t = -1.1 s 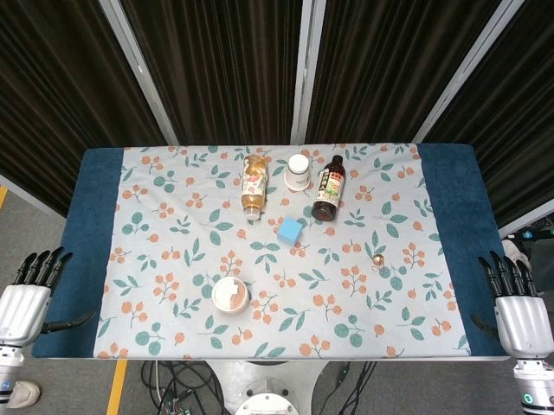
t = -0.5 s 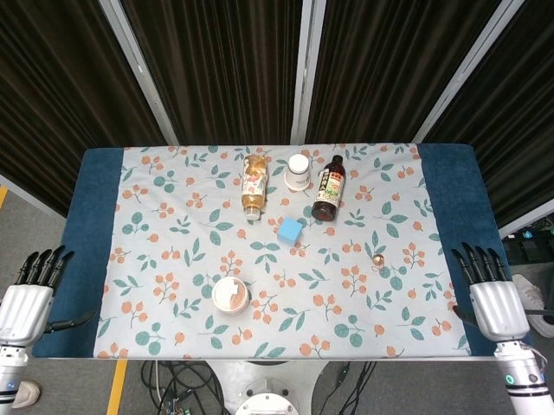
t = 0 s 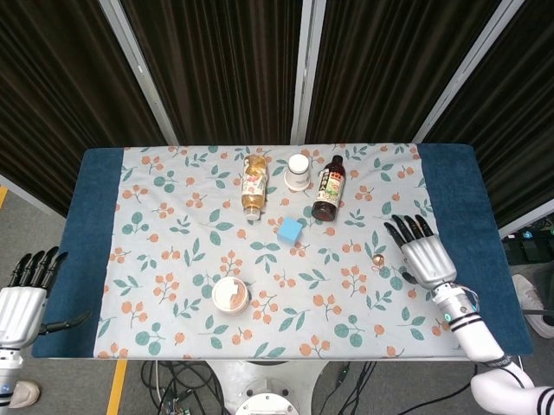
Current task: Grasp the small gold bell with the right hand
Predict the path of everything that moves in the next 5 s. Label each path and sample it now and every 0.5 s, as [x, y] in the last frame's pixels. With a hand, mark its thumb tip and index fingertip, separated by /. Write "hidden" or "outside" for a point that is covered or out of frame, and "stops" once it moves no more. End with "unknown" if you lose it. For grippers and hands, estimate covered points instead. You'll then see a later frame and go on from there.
right robot hand: [403, 274]/[385, 223] [390, 265]/[371, 225] [383, 264]/[369, 235] [382, 263]/[372, 243] [381, 261]/[376, 250] [381, 259]/[377, 252] [381, 258]/[377, 252] [381, 257]/[378, 251] [384, 255]/[382, 250] [389, 251]/[388, 247] [387, 252]/[386, 248]

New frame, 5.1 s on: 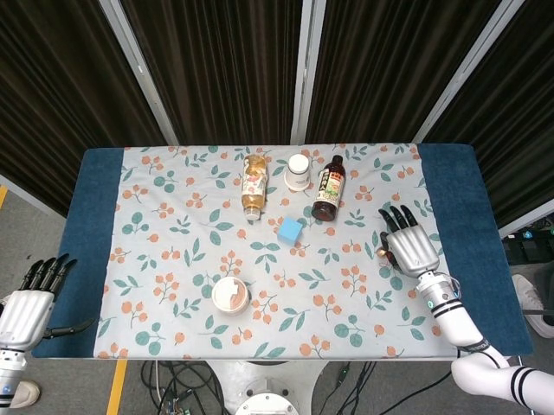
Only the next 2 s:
small gold bell: [382, 252] [368, 257] [363, 259] stops
right robot hand: [387, 252]/[385, 248] [373, 256]/[371, 252] [368, 258]/[365, 253] [387, 267]/[385, 250] [430, 287]/[432, 242]

